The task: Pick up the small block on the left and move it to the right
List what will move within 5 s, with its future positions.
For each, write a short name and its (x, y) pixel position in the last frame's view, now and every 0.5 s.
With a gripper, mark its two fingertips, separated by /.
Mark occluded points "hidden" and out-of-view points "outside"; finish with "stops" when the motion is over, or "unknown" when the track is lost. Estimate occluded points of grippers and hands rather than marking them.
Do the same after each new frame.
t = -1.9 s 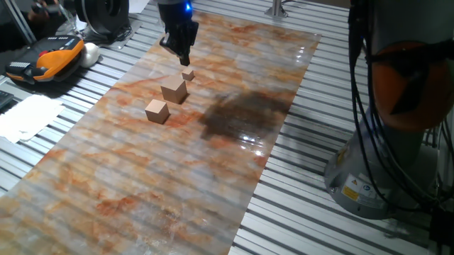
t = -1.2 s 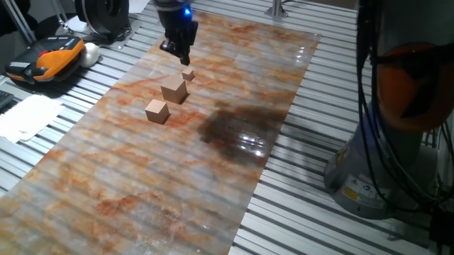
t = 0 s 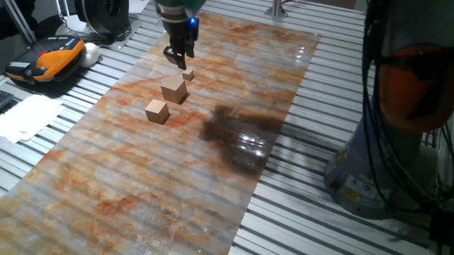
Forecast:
gripper: (184, 67)/(191, 57) (184, 69)/(193, 58) (187, 68)/(190, 63) (188, 65)/(188, 65) (188, 65)/(188, 65) (187, 64)/(188, 63) (180, 58)/(186, 52) (182, 61)/(190, 53) (183, 57)/(191, 50) (179, 61)/(187, 53) (178, 69)/(186, 61)

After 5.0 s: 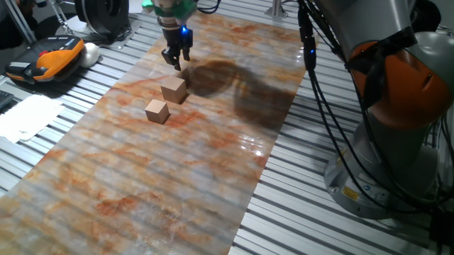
small wooden block: (188, 74) (188, 74) (188, 74) (186, 73) (182, 67) (172, 64) (167, 72) stops
gripper: (178, 68)/(186, 60) (179, 73)/(187, 65) (181, 77)/(189, 69) (183, 76)/(187, 71) (179, 70)/(184, 66) (168, 64)/(175, 61) (161, 70)/(168, 67) stops

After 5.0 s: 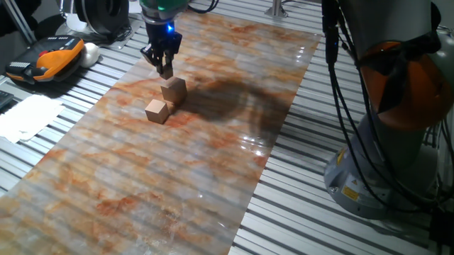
small wooden block: (166, 74) (164, 73) (145, 77) (136, 91) (130, 108) (121, 128) (123, 131) (131, 130) (135, 130) stops
gripper: (161, 72)/(168, 68) (161, 72)/(168, 68) (140, 71)/(148, 68) (130, 86)/(140, 84) (124, 106)/(134, 102) (115, 125)/(125, 120) (117, 130)/(126, 125) (126, 128)/(135, 123) (130, 128)/(139, 123) (128, 127)/(143, 119) (123, 117)/(132, 113)

